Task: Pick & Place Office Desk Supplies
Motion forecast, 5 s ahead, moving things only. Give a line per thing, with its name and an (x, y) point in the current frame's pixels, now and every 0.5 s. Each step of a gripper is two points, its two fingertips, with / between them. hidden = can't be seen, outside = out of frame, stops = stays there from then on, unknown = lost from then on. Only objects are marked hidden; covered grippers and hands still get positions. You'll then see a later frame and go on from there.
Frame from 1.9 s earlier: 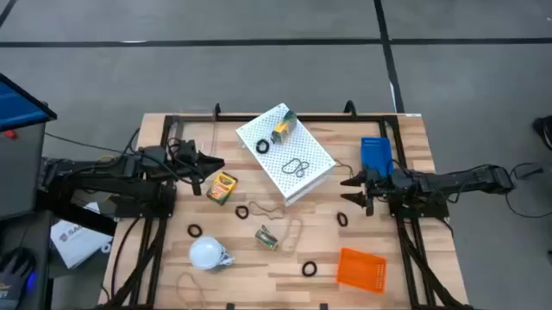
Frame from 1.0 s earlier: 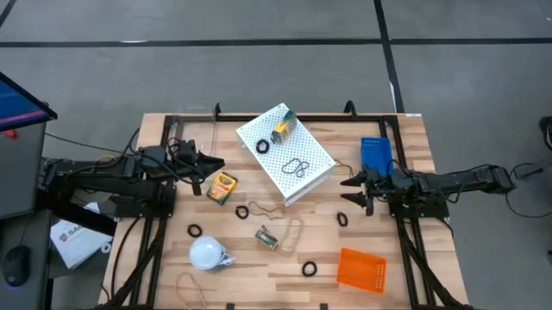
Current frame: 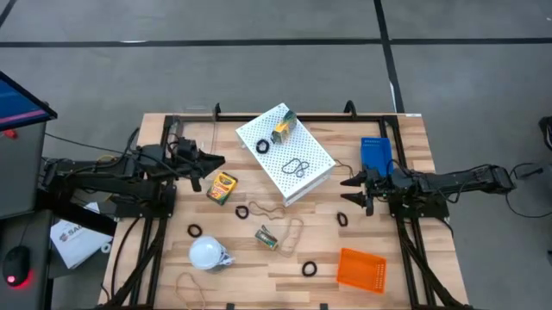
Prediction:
robot's left gripper: (226, 160)/(226, 162) (228, 159)/(227, 161) (236, 156)/(236, 158) (246, 181)/(245, 182) (241, 240)/(240, 241) (256, 148)/(257, 158) (223, 154)/(227, 166) (193, 180)/(198, 191) (178, 199)/(184, 207) (159, 215)/(164, 225) (161, 229)/(164, 239)
robot's right gripper: (340, 195)/(340, 184) (340, 195)/(340, 184) (340, 195)/(340, 184) (354, 172)/(349, 165) (394, 149)/(381, 142) (406, 137)/(393, 130) (402, 138)/(390, 132) stops

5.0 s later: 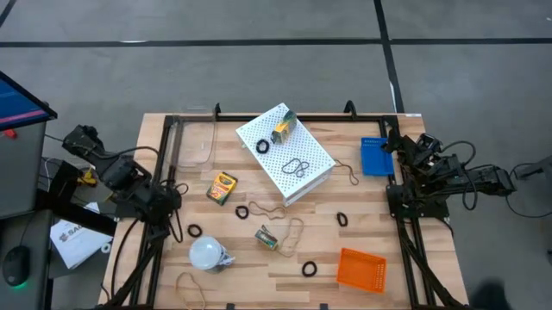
robot's left gripper: (161, 229)/(164, 239) (164, 262)/(162, 274) outside outside outside outside outside outside (200, 308)/outside (196, 306)/outside (195, 307)/outside
robot's right gripper: (402, 136)/(389, 131) (402, 136)/(389, 131) (402, 136)/(389, 131) (405, 135)/(391, 130) (405, 135)/(392, 130) (407, 135)/(393, 129) (407, 135)/(394, 129) (405, 144)/(390, 137) (411, 159)/(394, 150) stops

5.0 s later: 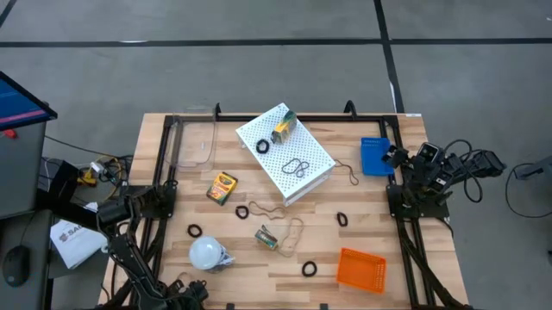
tan rubber band: (191, 292) (191, 292) (181, 292) (165, 288) hidden (219, 216) (272, 204) (290, 204) (295, 207) (298, 210) (298, 212)
robot's left gripper: (195, 307)/outside outside outside outside (167, 277)/(167, 277) (217, 216)/(217, 216) (281, 207)/(281, 207) (300, 209)/(300, 209) (300, 210)/(300, 210) (300, 210)/(300, 210) (296, 225)/(296, 226)
robot's right gripper: (412, 161)/(395, 153) (412, 160)/(395, 152) (410, 161)/(393, 153) (407, 160)/(391, 151) (401, 159)/(387, 151) (383, 158)/(372, 149) (338, 180)/(336, 163) (317, 197)/(315, 178) (298, 211)/(295, 192) (295, 206)/(293, 191) (300, 195)/(300, 195)

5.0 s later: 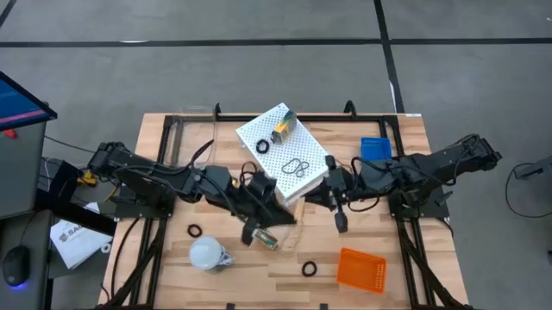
tan rubber band: (298, 212) (336, 215) (352, 233) (362, 253) (370, 262) (369, 268) (364, 267) (361, 267) stops
robot's left gripper: (296, 225)/(296, 226) (295, 215)/(295, 222) (287, 177)/(287, 185) (284, 175)/(284, 183) (284, 176)/(284, 183) (284, 176)/(284, 183) (284, 176)/(284, 183) (284, 177)/(284, 184) (283, 185)/(282, 193) stops
robot's right gripper: (300, 195)/(300, 195) (333, 200)/(333, 200) (363, 226)/(363, 226) (367, 252)/(367, 252) (371, 256)/(371, 256) (371, 263)/(371, 263) (370, 267)/(370, 267) (368, 274)/(370, 270) (363, 265)/(367, 259) (334, 224)/(337, 218) (302, 220)/(307, 215)

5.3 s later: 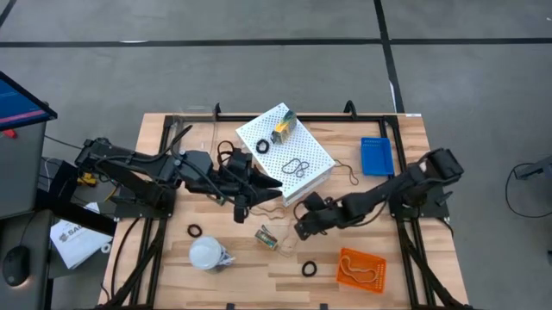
tan rubber band: (291, 237) (291, 237) (302, 235) (320, 233) (360, 242) (382, 267) (367, 278) (362, 275) (360, 270) stops
robot's right gripper: (299, 222)/(305, 218) (300, 226)/(305, 221) (304, 221)/(304, 221) (317, 218)/(317, 218) (350, 225)/(350, 225) (371, 258)/(371, 258) (369, 272)/(369, 272) (371, 262)/(371, 262) (368, 265)/(368, 265) (365, 270)/(366, 270) (364, 267)/(372, 262)

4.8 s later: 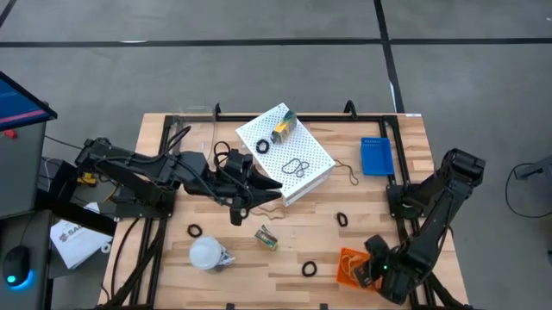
brown rubber band: (267, 210) (267, 210) (267, 210) (267, 210) (267, 210) (267, 210) (267, 210) (265, 209) (265, 197) (290, 185) (314, 173)
robot's left gripper: (282, 186)/(282, 194) (281, 190)/(281, 198) (245, 193)/(247, 200) (251, 192)/(250, 205) (252, 198)/(252, 210) (252, 198)/(251, 210) (257, 203)/(256, 213) (259, 204)/(259, 204) (254, 189)/(254, 189) (267, 163)/(267, 163) (310, 159)/(310, 159)
robot's right gripper: (364, 269)/(370, 266) (357, 256)/(365, 252) (346, 232)/(352, 229) (345, 220)/(351, 217) (346, 220)/(352, 219) (343, 214)/(349, 213) (343, 214)/(349, 214) (343, 215)/(349, 214) (341, 211)/(347, 210) (342, 195)/(344, 188) (343, 190)/(345, 179)

